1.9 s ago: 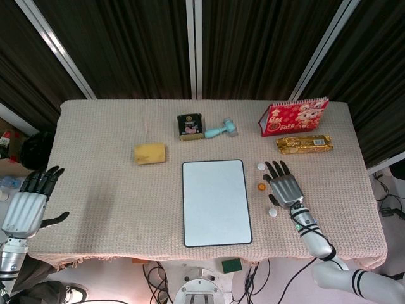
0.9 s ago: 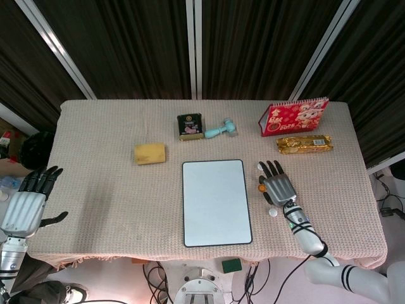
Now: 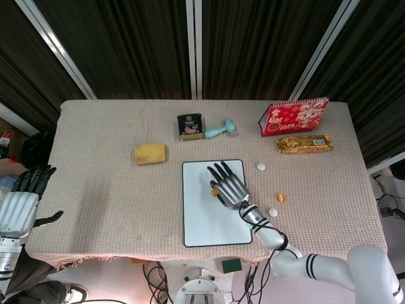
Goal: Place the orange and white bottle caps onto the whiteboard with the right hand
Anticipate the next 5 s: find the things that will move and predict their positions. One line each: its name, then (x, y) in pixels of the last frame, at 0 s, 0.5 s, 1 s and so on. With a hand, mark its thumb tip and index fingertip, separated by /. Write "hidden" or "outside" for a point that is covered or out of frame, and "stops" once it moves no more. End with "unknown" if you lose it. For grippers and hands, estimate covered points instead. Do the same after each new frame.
orange bottle cap: (281, 198) (281, 198) hidden (281, 198) (281, 198) (280, 197) (255, 194) (228, 192) (218, 191) stops
right robot hand: (218, 196)/(213, 187) (215, 200)/(196, 175) (261, 198)/(247, 173) (283, 203)/(276, 185) (285, 203)/(280, 191) (282, 202)/(279, 192) (257, 199)/(252, 189) (231, 197)/(224, 187) (222, 195)/(215, 186) stops

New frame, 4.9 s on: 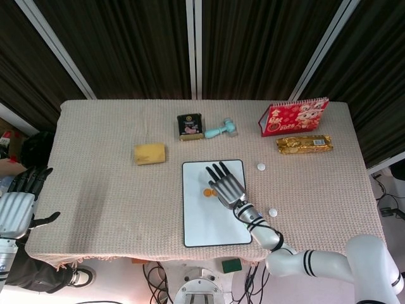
white bottle cap: (273, 212) (273, 212) (273, 212) (273, 212) (273, 212) (265, 210) (235, 209) (217, 208) (212, 208) stops
right robot hand: (219, 196)/(211, 186) (227, 198)/(214, 179) (278, 213)/(268, 193) (280, 219)/(273, 203) (277, 219)/(270, 205) (268, 216)/(263, 204) (237, 214)/(230, 203) (220, 212)/(205, 195) (238, 195)/(223, 171) (261, 178)/(254, 156) (264, 172)/(260, 158)

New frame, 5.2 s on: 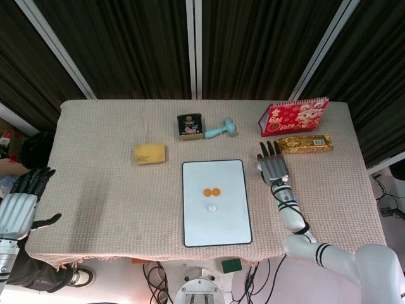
white bottle cap: (261, 167) (261, 167) (256, 168) (233, 198) (224, 207) (222, 208) (222, 208) (223, 206) (223, 207) stops
right robot hand: (262, 172)/(259, 160) (261, 171)/(259, 160) (256, 173)/(253, 162) (234, 203)/(227, 192) (227, 211)/(219, 201) (225, 212)/(217, 203) (225, 212)/(217, 203) (227, 210)/(217, 199) (226, 211)/(218, 201) (224, 212)/(216, 202) (223, 211)/(214, 201)

